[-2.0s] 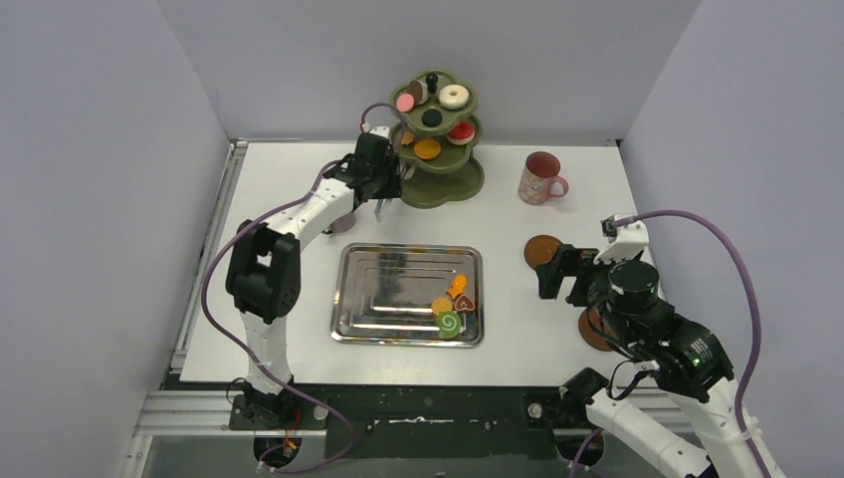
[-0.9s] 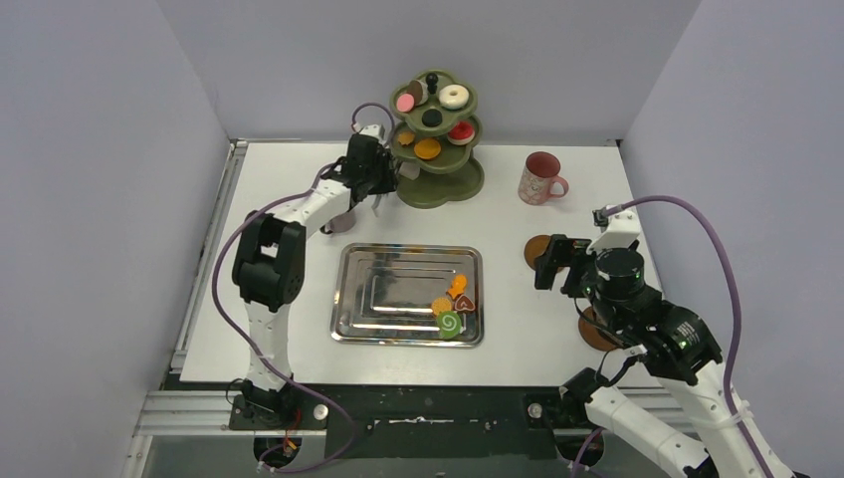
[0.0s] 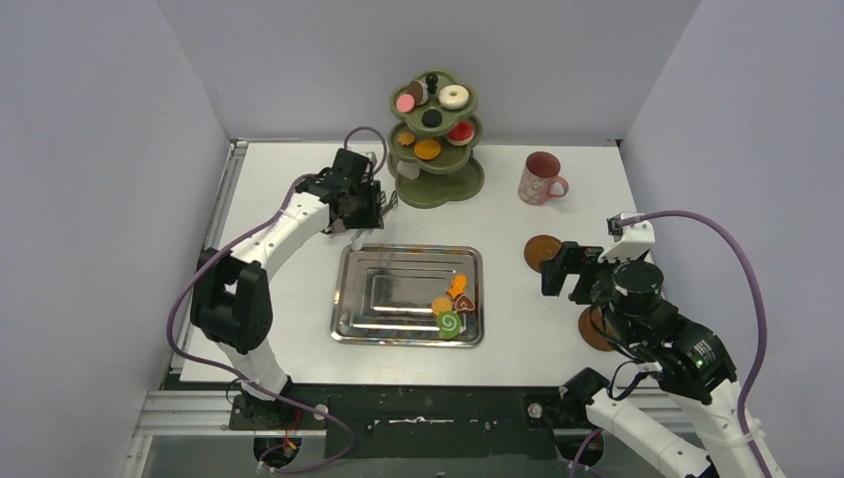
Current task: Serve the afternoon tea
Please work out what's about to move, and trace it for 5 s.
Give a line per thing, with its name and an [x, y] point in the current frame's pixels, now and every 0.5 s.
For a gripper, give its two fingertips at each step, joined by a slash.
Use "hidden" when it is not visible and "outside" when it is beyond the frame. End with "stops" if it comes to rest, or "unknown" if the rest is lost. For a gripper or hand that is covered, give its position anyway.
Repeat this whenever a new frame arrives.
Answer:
metal tongs: [374, 221] [402, 251] [423, 277] [428, 290] [430, 298] [429, 298] [422, 289] [405, 263] [404, 230] [408, 218] [411, 212]
robot's left gripper: [374, 227]/[383, 226] [396, 256]/[407, 259] [414, 278]/[426, 284] [421, 290]/[434, 299] [424, 298]/[436, 306] [423, 301]/[433, 308] [418, 287]/[428, 293] [404, 256]/[414, 261] [398, 220]/[408, 223] [408, 212]/[418, 215] [410, 205]/[423, 209]
robot's right gripper: [542, 263]/[586, 264] [546, 267]/[590, 268] [550, 268]/[595, 269] [553, 270]/[599, 272] [558, 272]/[603, 274] stops

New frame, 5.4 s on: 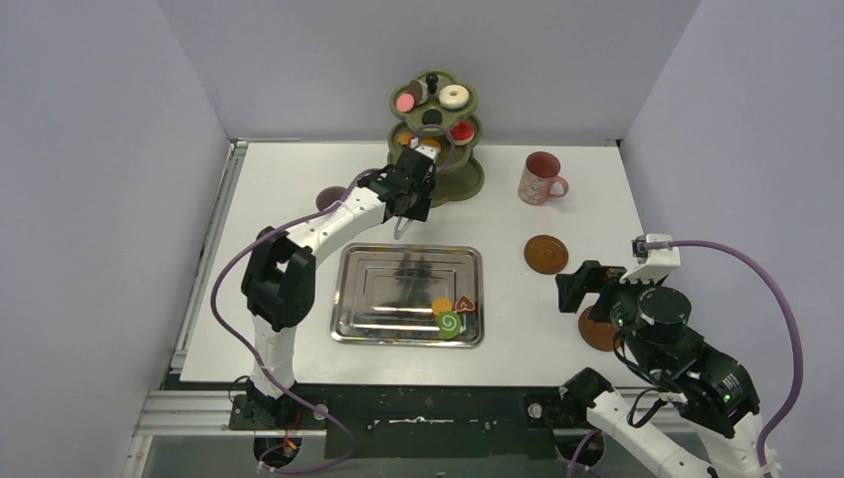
metal tongs: [414, 209] [407, 225] [421, 267] [417, 304] [415, 322] [416, 327] [419, 331] [421, 334] [422, 323] [426, 280] [431, 245]
robot's left gripper: [409, 208]/[422, 212] [402, 224]/[414, 228] [416, 267]/[427, 274] [412, 312]/[423, 322] [408, 323]/[420, 335] [409, 325]/[423, 339] [411, 333]/[426, 348] [411, 334]/[424, 348] [412, 324]/[423, 336] [421, 275]/[433, 284] [431, 234]/[442, 241]

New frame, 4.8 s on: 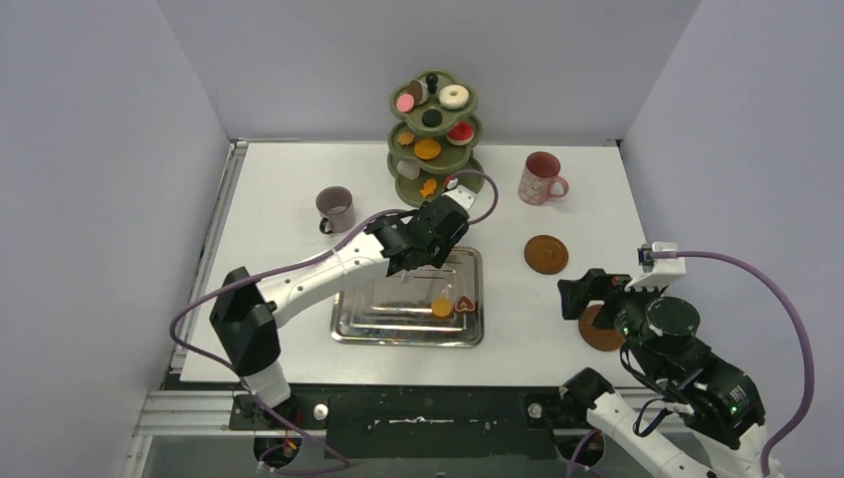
metal tongs: [429, 252] [435, 236] [441, 222] [444, 214] [444, 215] [444, 215] [446, 211] [443, 208] [442, 219] [441, 219] [445, 210]
robot's left gripper: [427, 242]/[439, 250] [437, 219]/[449, 225] [441, 210]/[453, 213] [443, 208]/[458, 212] [446, 209]/[460, 212] [446, 215]/[455, 217] [449, 209]/[457, 211] [448, 205]/[456, 208] [444, 214]/[453, 217] [441, 215]/[449, 218] [446, 203]/[454, 205]
robot's right gripper: [561, 281]/[604, 282] [559, 279]/[602, 279] [553, 274]/[596, 275] [554, 273]/[598, 274] [556, 273]/[599, 274] [556, 273]/[600, 274] [556, 272]/[601, 273] [553, 270]/[598, 271] stops

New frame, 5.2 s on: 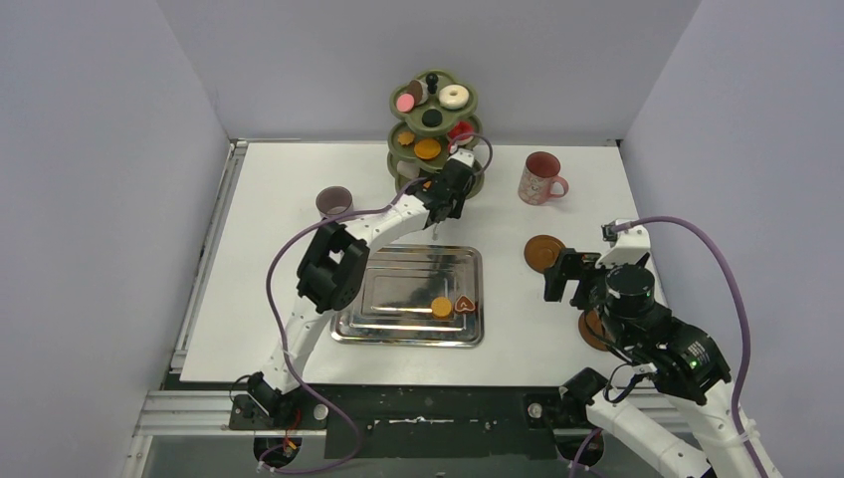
metal tongs: [446, 206] [440, 223] [434, 240] [425, 271] [409, 317] [409, 321] [410, 325] [410, 325] [409, 303] [419, 264] [437, 222]
round orange biscuit: [442, 306] [442, 306] [442, 306] [442, 306] [442, 306] [442, 306] [442, 306] [442, 306] [441, 280] [440, 267] hidden
robot's left gripper: [447, 202]/[455, 205] [447, 210]/[455, 213] [442, 227]/[450, 230] [422, 273]/[431, 277] [405, 315]/[414, 323] [402, 319]/[414, 330] [403, 323]/[415, 334] [405, 326]/[416, 335] [405, 314]/[416, 323] [413, 253]/[425, 259] [438, 215]/[450, 221]
robot's right gripper: [547, 270]/[592, 270] [547, 269]/[592, 270] [558, 270]/[604, 271] [567, 279]/[613, 279] [573, 278]/[620, 279] [579, 275]/[626, 278] [581, 274]/[629, 278] [581, 274]/[629, 278] [576, 276]/[624, 279] [574, 275]/[621, 276] [574, 271]/[621, 272]

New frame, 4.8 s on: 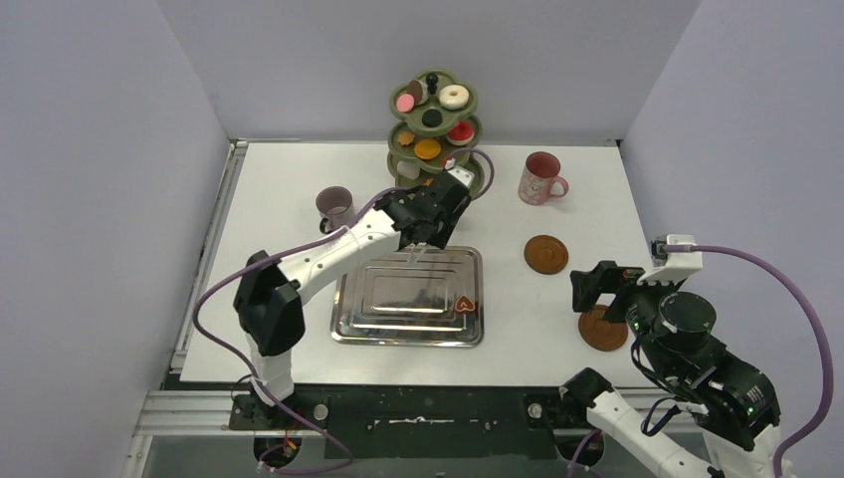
metal tongs: [430, 234] [446, 210] [447, 207] [450, 204] [450, 212] [449, 227] [439, 266] [430, 305] [429, 317] stops
robot's left gripper: [429, 228]/[440, 234] [439, 207]/[450, 212] [441, 210]/[451, 215] [446, 201]/[458, 207] [448, 204]/[459, 211] [448, 227]/[458, 234] [432, 277]/[442, 286] [422, 310]/[432, 321] [422, 315]/[433, 327] stops

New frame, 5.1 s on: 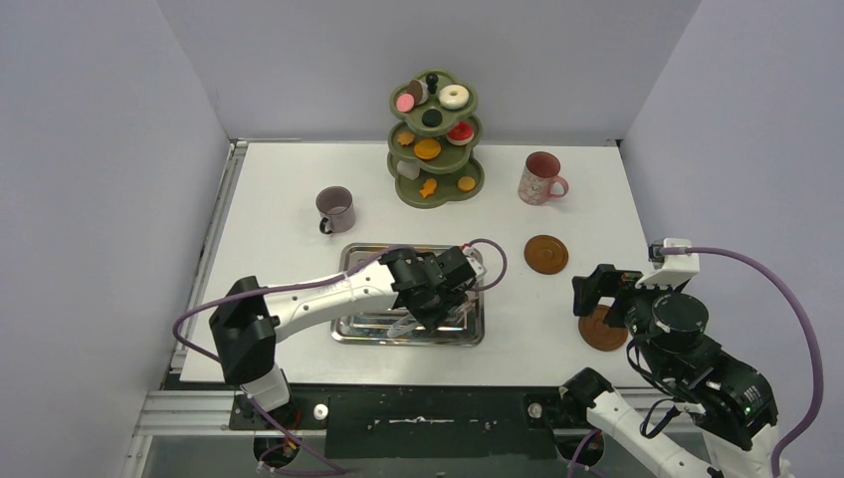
metal tongs: [431, 318] [421, 300] [410, 258] [424, 230] [430, 213] [432, 207] [433, 206] [422, 212] [403, 232] [382, 254] [360, 276]
brown heart cookie: [463, 301] [448, 281] hidden hidden hidden hidden hidden [444, 186] stops
robot's left gripper: [425, 315]/[434, 325] [414, 296]/[425, 304] [401, 257]/[413, 262] [422, 223]/[433, 228] [427, 210]/[439, 214] [432, 206]/[443, 209] [429, 205]/[442, 209] [419, 212]/[430, 216] [399, 229]/[410, 232] [382, 243]/[393, 246] [373, 288]/[384, 291]
robot's right gripper: [575, 278]/[622, 280] [573, 279]/[620, 282] [573, 281]/[619, 283] [572, 280]/[617, 282] [572, 279]/[617, 280] [568, 275]/[613, 277] [565, 271]/[610, 273] [565, 272]/[610, 273] [562, 273]/[607, 274] [561, 274]/[605, 276] [556, 277]/[600, 278]

